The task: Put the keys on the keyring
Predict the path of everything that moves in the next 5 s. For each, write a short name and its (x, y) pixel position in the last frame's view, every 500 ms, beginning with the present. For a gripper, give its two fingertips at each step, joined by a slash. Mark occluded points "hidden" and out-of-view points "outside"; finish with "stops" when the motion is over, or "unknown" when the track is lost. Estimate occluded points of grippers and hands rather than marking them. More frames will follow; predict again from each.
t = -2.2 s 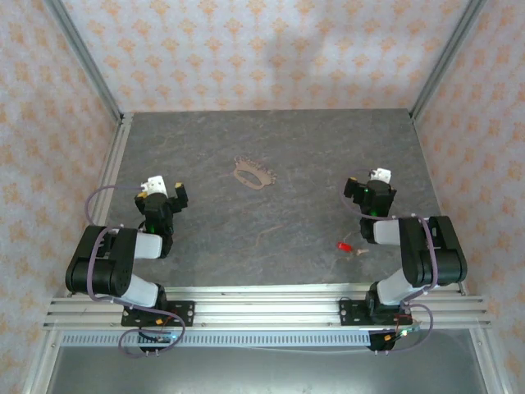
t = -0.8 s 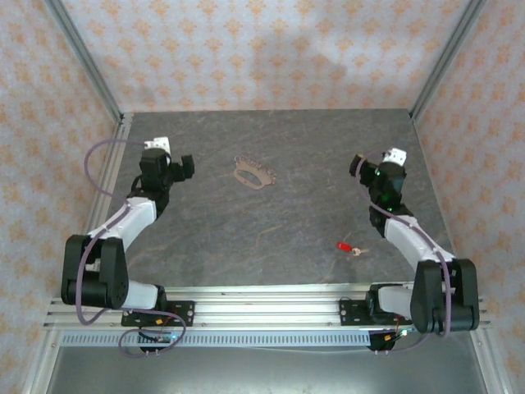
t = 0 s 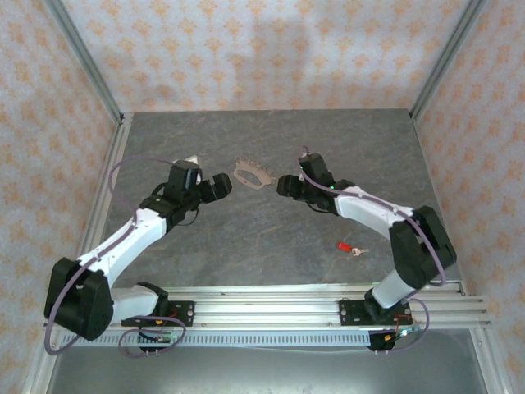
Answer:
metal key holder with rings: (254, 173) (254, 173) (254, 173) (254, 173) (254, 173) (265, 191) (276, 209) stops
robot's left gripper: (201, 190)/(226, 181) (211, 184)/(236, 176) (216, 181)/(240, 173) (217, 180)/(242, 172) (218, 180)/(242, 172) (220, 181)/(244, 173) (234, 189)/(259, 185) (241, 191)/(266, 187) stops
robot's right gripper: (282, 186)/(297, 189) (274, 187)/(283, 189) (270, 184)/(277, 185) (270, 183)/(274, 184) (272, 183)/(272, 183) (286, 212)/(286, 212) (292, 215)/(303, 217) (293, 221)/(303, 224) (285, 227)/(294, 229) (284, 223)/(290, 225) (286, 224)/(290, 225)

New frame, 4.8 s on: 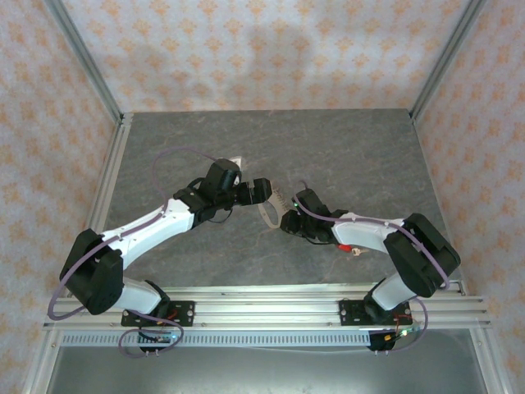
metal key holder with rings: (276, 209) (276, 209) (275, 209) (274, 201) (290, 189) (276, 172) (271, 176) (271, 181) (272, 188) stops
robot's left gripper: (243, 191)/(268, 187) (243, 191)/(268, 187) (243, 192)/(268, 188) (244, 188)/(270, 184) (239, 163)/(266, 160) (239, 150)/(261, 149) (256, 147)/(265, 148) (269, 148)/(275, 148) (278, 152)/(280, 152) (278, 154)/(279, 154) (279, 157)/(279, 157)
robot's right gripper: (284, 223)/(290, 225) (288, 224)/(291, 224) (290, 224)/(290, 224) (288, 203)/(288, 203) (295, 162)/(295, 162) (289, 152)/(289, 152) (283, 149)/(283, 149) (281, 151)/(281, 151) (281, 152)/(281, 152) stops

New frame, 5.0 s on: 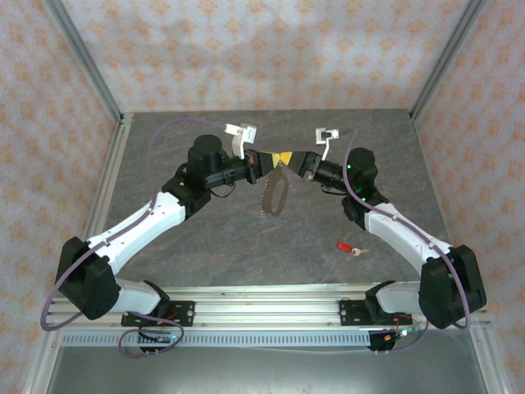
metal key holder with rings: (275, 190) (275, 191) (285, 198) (287, 197) (287, 194) (287, 193) (286, 192) (287, 186) (288, 179) (279, 178) (281, 175)
robot's left gripper: (279, 157)/(279, 157) (280, 158)/(281, 158) (284, 170)/(284, 170) (284, 165)/(284, 165) (284, 164)/(284, 164) (285, 163)/(285, 163) (285, 163)/(286, 163) (281, 159)/(282, 159) (258, 150)/(266, 148) (269, 151)/(276, 149) (271, 151)/(276, 149)
robot's right gripper: (281, 156)/(281, 156) (283, 156)/(283, 156) (302, 144)/(306, 146) (298, 157)/(302, 158) (293, 166)/(296, 167) (288, 169)/(290, 170) (288, 168)/(289, 168) (290, 164)/(290, 164) (299, 156)/(299, 156) (291, 155)/(291, 155) (286, 152)/(286, 152)

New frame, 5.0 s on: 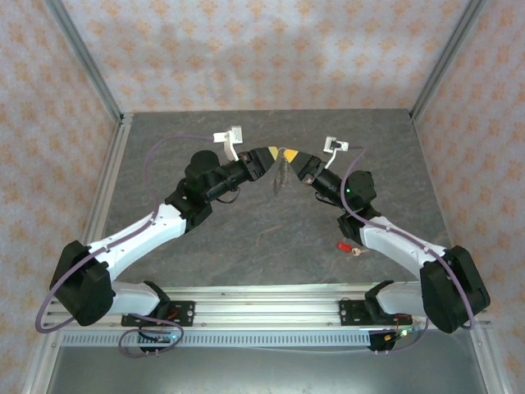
robot's left gripper: (271, 151)/(276, 149) (272, 148)/(276, 147) (271, 148)/(276, 147) (273, 149)/(278, 148) (278, 150)/(281, 149) (280, 148)/(280, 148) (280, 154)/(281, 154) (289, 148)/(289, 148) (291, 147)/(291, 147) (292, 143)/(293, 143) (293, 142)/(293, 142)
robot's right gripper: (286, 152)/(286, 152) (283, 153)/(283, 153) (283, 153)/(283, 153) (283, 153)/(283, 153) (283, 152)/(283, 152) (284, 152)/(284, 152) (293, 145)/(302, 151) (314, 146)/(332, 158) (307, 158)/(310, 161) (300, 152)/(300, 154) (299, 149)/(300, 151)

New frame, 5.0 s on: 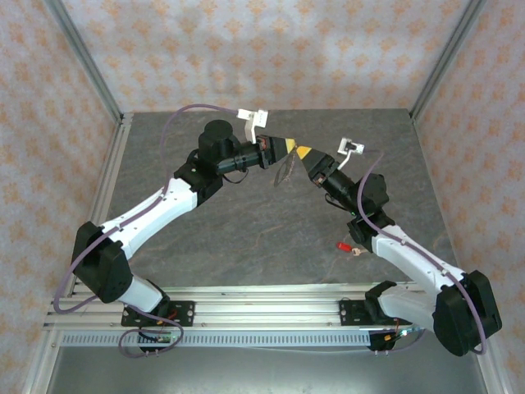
metal key holder with rings: (285, 167) (285, 167) (287, 169) (290, 170) (292, 171) (288, 169) (286, 168) (287, 169) (289, 169) (296, 168) (299, 171)
robot's left gripper: (293, 142)/(293, 142) (293, 142)/(293, 142) (294, 143)/(294, 143) (295, 141)/(295, 141) (271, 140)/(277, 138) (276, 139)/(281, 138) (283, 142)/(287, 141) (289, 140)/(292, 139) (290, 140)/(290, 139) (292, 143)/(292, 143) (300, 130)/(300, 130)
robot's right gripper: (299, 149)/(300, 151) (298, 147)/(299, 149) (297, 146)/(298, 148) (298, 146)/(298, 146) (299, 146)/(299, 146) (298, 144)/(298, 144) (297, 144)/(297, 144) (296, 144)/(296, 144) (296, 145)/(296, 145) (304, 144)/(305, 146) (320, 144)/(322, 145)

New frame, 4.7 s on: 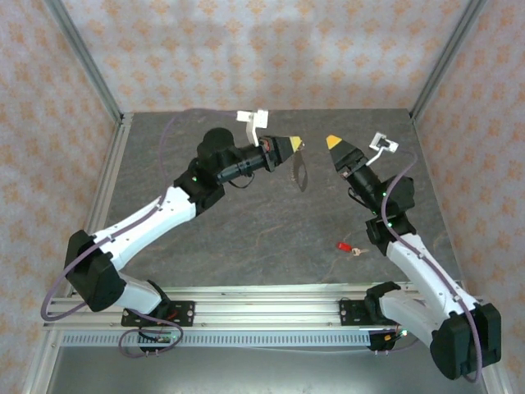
robot's left gripper: (297, 139)/(297, 139) (305, 139)/(305, 139) (306, 146)/(306, 146) (306, 145)/(306, 146) (306, 143)/(306, 144) (288, 133)/(300, 135) (286, 135)/(294, 134) (297, 138)/(301, 137) (302, 142)/(305, 141) (304, 144)/(306, 144) (306, 144)/(306, 144)
robot's right gripper: (329, 138)/(329, 139) (318, 145)/(319, 145) (315, 148)/(316, 148) (309, 150)/(310, 150) (308, 148)/(308, 148) (309, 150)/(309, 150) (311, 147)/(311, 147) stops

